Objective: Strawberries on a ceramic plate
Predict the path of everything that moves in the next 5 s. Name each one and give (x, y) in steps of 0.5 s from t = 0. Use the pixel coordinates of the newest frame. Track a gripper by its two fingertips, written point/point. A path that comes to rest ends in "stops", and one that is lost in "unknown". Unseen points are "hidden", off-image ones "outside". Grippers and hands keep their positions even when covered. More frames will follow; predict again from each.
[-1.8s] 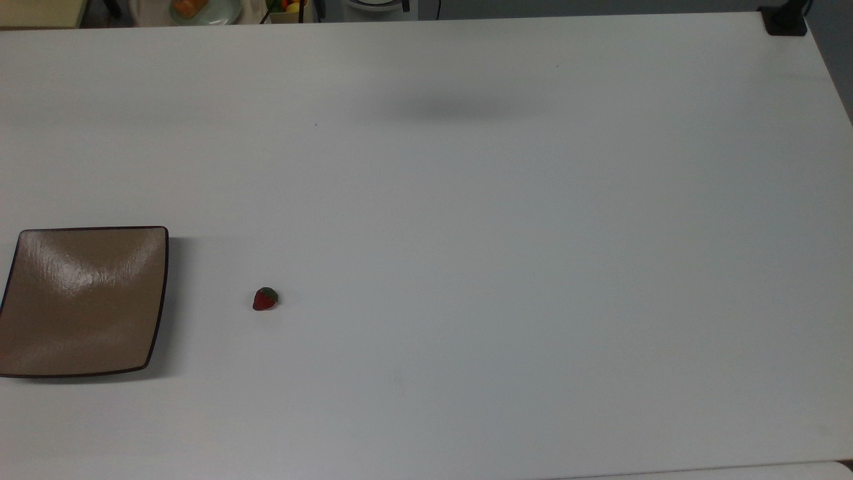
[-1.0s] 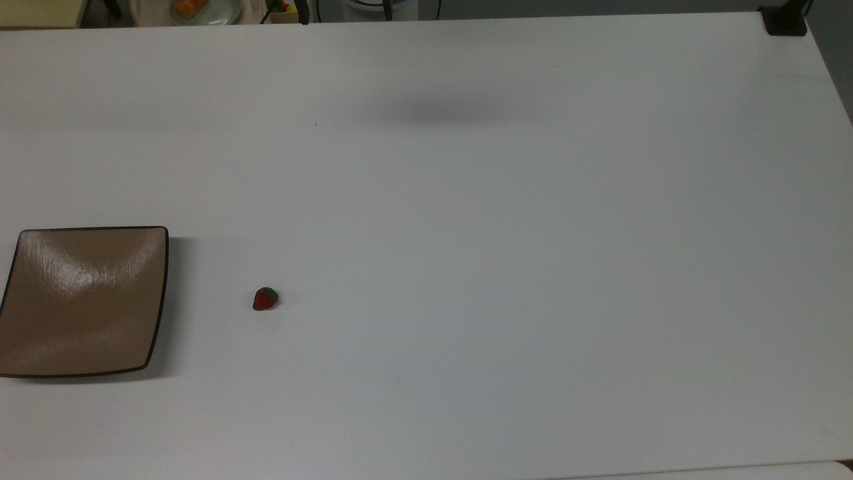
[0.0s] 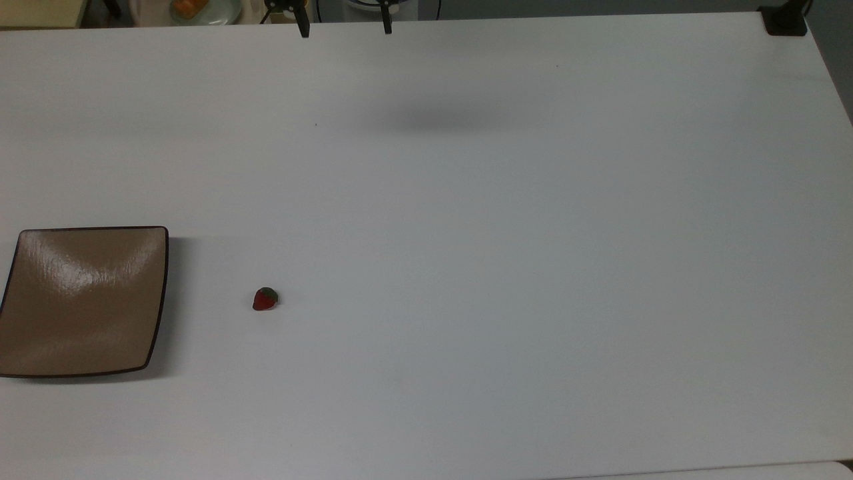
red strawberry: (265, 299) (265, 299) (265, 299) (265, 299) (265, 299) (265, 299) (265, 299) (265, 299) (262, 299) (258, 300) (245, 286)
gripper: (309, 32)/(384, 29) (305, 65)/(380, 61) (297, 106)/(371, 101) (295, 169)/(367, 164) (260, 203)/(330, 203) (220, 229)/(287, 235) (223, 269)/(285, 274) (229, 290)/(288, 295) (241, 298)/(277, 301) (248, 301)/(269, 302) (239, 298)/(261, 300)

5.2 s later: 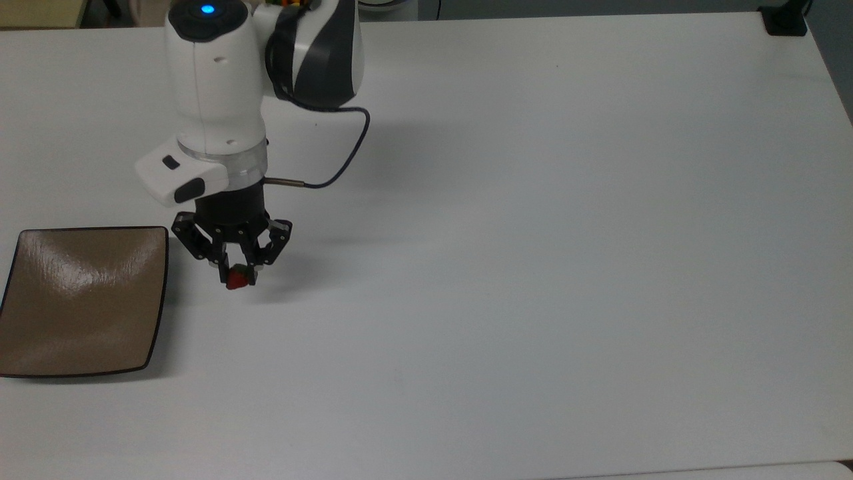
red strawberry: (237, 277) (197, 242) (143, 226) (79, 250) (63, 277) (85, 295) (90, 303) stops
gripper: (228, 279)/(251, 281) (198, 237)/(222, 238) (124, 221)/(149, 220) (67, 251)/(92, 251) (49, 278)/(74, 280) (73, 296)/(102, 297) (36, 288)/(110, 291) (34, 211)/(112, 209) (74, 75)/(151, 71) (176, 6)/outside (304, 1)/outside

